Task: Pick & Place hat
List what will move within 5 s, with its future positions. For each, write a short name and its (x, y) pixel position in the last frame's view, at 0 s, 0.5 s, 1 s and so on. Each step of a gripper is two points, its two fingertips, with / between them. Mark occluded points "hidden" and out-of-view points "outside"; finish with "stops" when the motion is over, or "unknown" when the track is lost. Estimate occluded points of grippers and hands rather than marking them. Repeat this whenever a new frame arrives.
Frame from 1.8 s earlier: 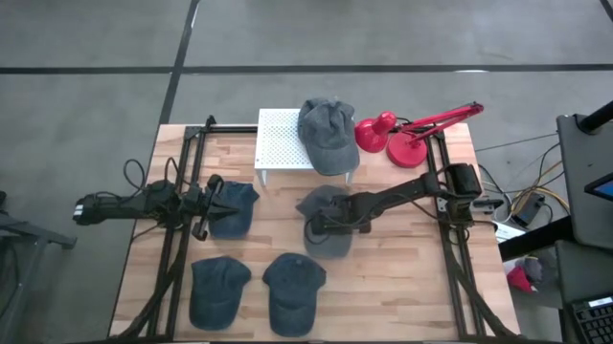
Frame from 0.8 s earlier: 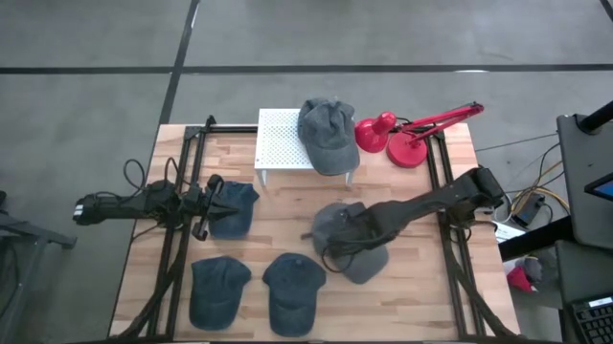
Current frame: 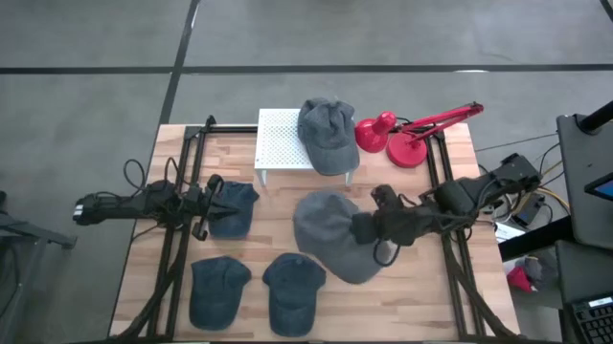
gray baseball cap: (340, 234) (333, 164) (347, 127) (342, 122) (336, 123) (332, 127) stops
robot's right gripper: (351, 230)/(351, 230) (351, 173)/(351, 173) (361, 134)/(361, 134) (350, 127)/(350, 127) (343, 122)/(343, 122) (337, 126)/(337, 126) (341, 131)/(341, 131) (340, 132)/(340, 132) (341, 135)/(341, 135) (339, 135)/(343, 136) (342, 126)/(349, 127)

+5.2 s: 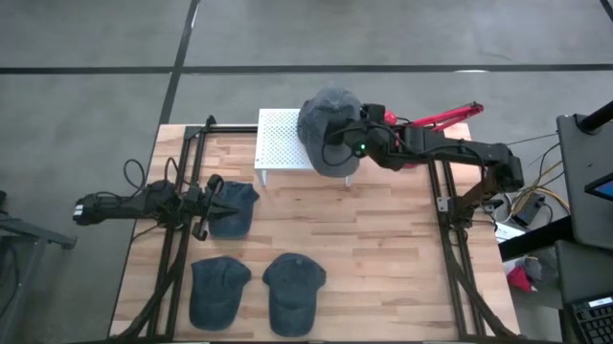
robot's left gripper: (236, 211)/(236, 211) (236, 211)/(236, 211) (236, 211)/(236, 211) (229, 215)/(229, 215) (230, 217)/(230, 217) (236, 219)/(236, 219) (248, 218)/(248, 218) (263, 217)/(263, 217) (257, 217)/(257, 217) (245, 212)/(245, 212) (244, 211)/(244, 211)
robot's right gripper: (341, 119)/(346, 120) (340, 117)/(340, 117) (341, 112)/(341, 112) (355, 130)/(355, 130) (369, 164)/(369, 164) (372, 177)/(372, 177) (378, 182)/(378, 182) (380, 189)/(380, 189) (397, 185)/(397, 185) (409, 178)/(409, 178) (402, 181)/(402, 181)

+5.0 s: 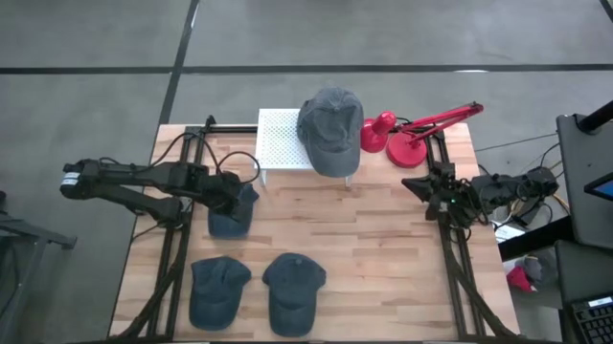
robot's left gripper: (244, 211)/(244, 211) (244, 210)/(244, 210) (244, 210)/(244, 210) (232, 210)/(232, 210) (231, 210)/(231, 210) (231, 208)/(231, 208) (229, 201)/(238, 203) (225, 199)/(240, 202) (231, 208)/(246, 211) (233, 210)/(239, 210) (234, 207)/(235, 207)
robot's right gripper: (402, 181)/(402, 181) (410, 172)/(410, 172) (406, 179)/(406, 179) (398, 187)/(398, 187) stops

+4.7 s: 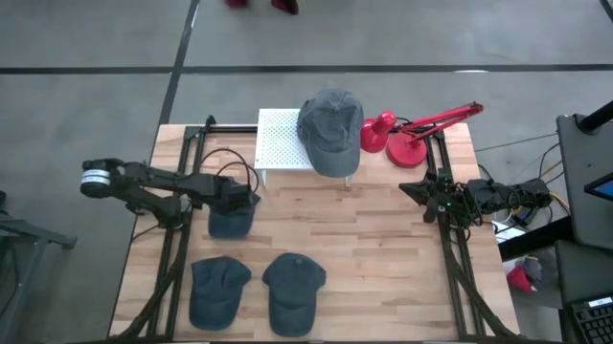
dark blue baseball cap: (234, 209) (225, 207) (223, 185) (243, 150) (266, 127) (271, 126) (276, 130) (280, 134) stops
robot's left gripper: (236, 209)/(237, 209) (228, 203)/(228, 203) (223, 181)/(223, 181) (236, 141)/(237, 141) (260, 116)/(260, 116) (267, 115)/(268, 115) (274, 123)/(275, 123) (279, 127)/(279, 127) (277, 127)/(281, 127) (276, 126)/(285, 127) (270, 121)/(281, 121)

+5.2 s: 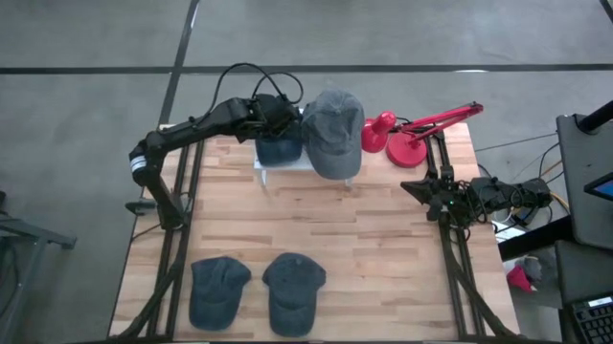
dark blue baseball cap: (217, 291) (217, 291) (217, 291) (217, 291) (217, 291) (217, 291) (217, 291) (218, 292) (221, 290) (231, 267) (245, 219)
robot's left gripper: (271, 122)/(282, 123) (267, 148)/(278, 150) (256, 210)/(268, 211) (226, 260)/(239, 261) (217, 274)/(230, 276) (208, 282)/(223, 285) (213, 284)/(227, 286) (220, 289)/(230, 290) (225, 288)/(226, 288) (217, 273)/(218, 273) (240, 223)/(241, 223)

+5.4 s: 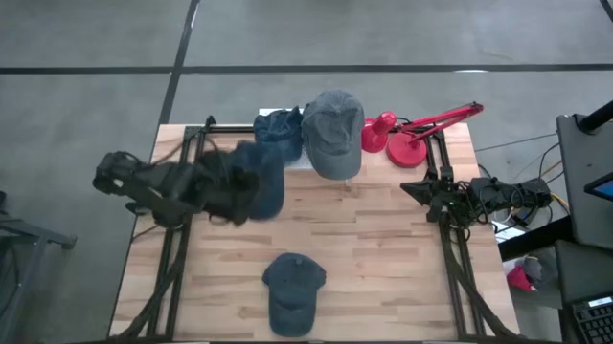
dark blue baseball cap: (256, 180) (257, 119) (264, 112) (276, 120) (280, 121) (276, 124) (279, 129) stops
robot's left gripper: (249, 172)/(250, 172) (248, 100)/(249, 99) (258, 97)/(259, 96) (271, 104)/(271, 103) (275, 106)/(275, 106) (270, 107)/(271, 107) (276, 114)/(276, 113) (276, 116)/(279, 115) (276, 119)/(284, 117) (272, 116)/(282, 114) (267, 115)/(276, 113)

